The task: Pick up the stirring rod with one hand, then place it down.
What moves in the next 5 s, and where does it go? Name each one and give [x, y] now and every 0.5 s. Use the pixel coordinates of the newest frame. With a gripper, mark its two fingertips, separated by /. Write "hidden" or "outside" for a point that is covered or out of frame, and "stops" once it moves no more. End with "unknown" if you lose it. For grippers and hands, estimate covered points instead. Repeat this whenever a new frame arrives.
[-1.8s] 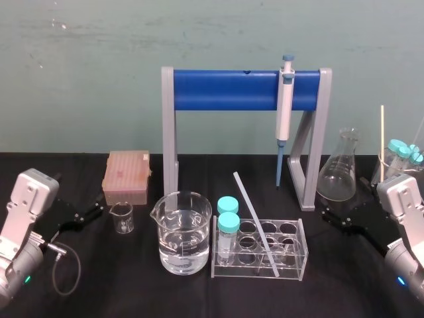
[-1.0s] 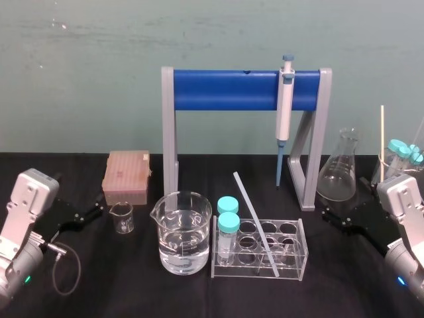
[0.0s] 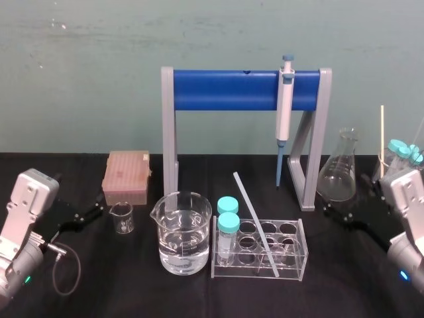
white stirring rod: [256, 225] [256, 225] [256, 225] [256, 225] [256, 225] [256, 225] [256, 225] [256, 220] [267, 180] [278, 139] [283, 128]
robot's right gripper: [323, 195]/[359, 177] [286, 147]/[319, 135] [223, 169]/[250, 150] [216, 196]/[242, 176] [218, 201]/[244, 180] [220, 198]/[240, 181] [227, 193]/[235, 186] [232, 190]/[234, 188] [246, 142]/[249, 140] [277, 90]/[280, 88] [290, 68]/[293, 66]

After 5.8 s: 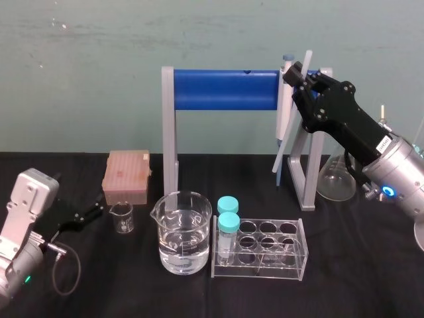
white stirring rod: [291, 111] [290, 113] [289, 120] [286, 146] [283, 172] [275, 190] [270, 203] [267, 211] [265, 219] [261, 219] [259, 224]
robot's right gripper: [288, 68]/[291, 66] [286, 70]/[289, 68] [285, 73]/[288, 71] [282, 87]/[285, 85] [273, 132]/[276, 130] [265, 151]/[267, 149] [257, 172]/[259, 170] [254, 179]/[256, 177] [251, 183]/[253, 181] [248, 184]/[254, 179] [240, 187]/[259, 173]

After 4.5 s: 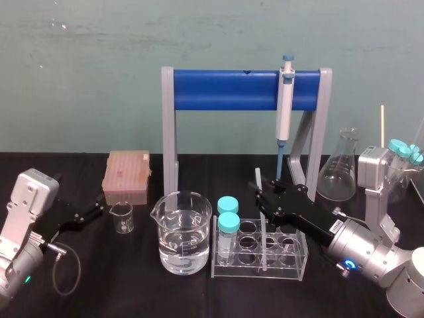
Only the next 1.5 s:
robot's right gripper: [248, 184]/[254, 179] [240, 187]/[259, 173] [300, 146]/[334, 137] [335, 177]/[371, 178]

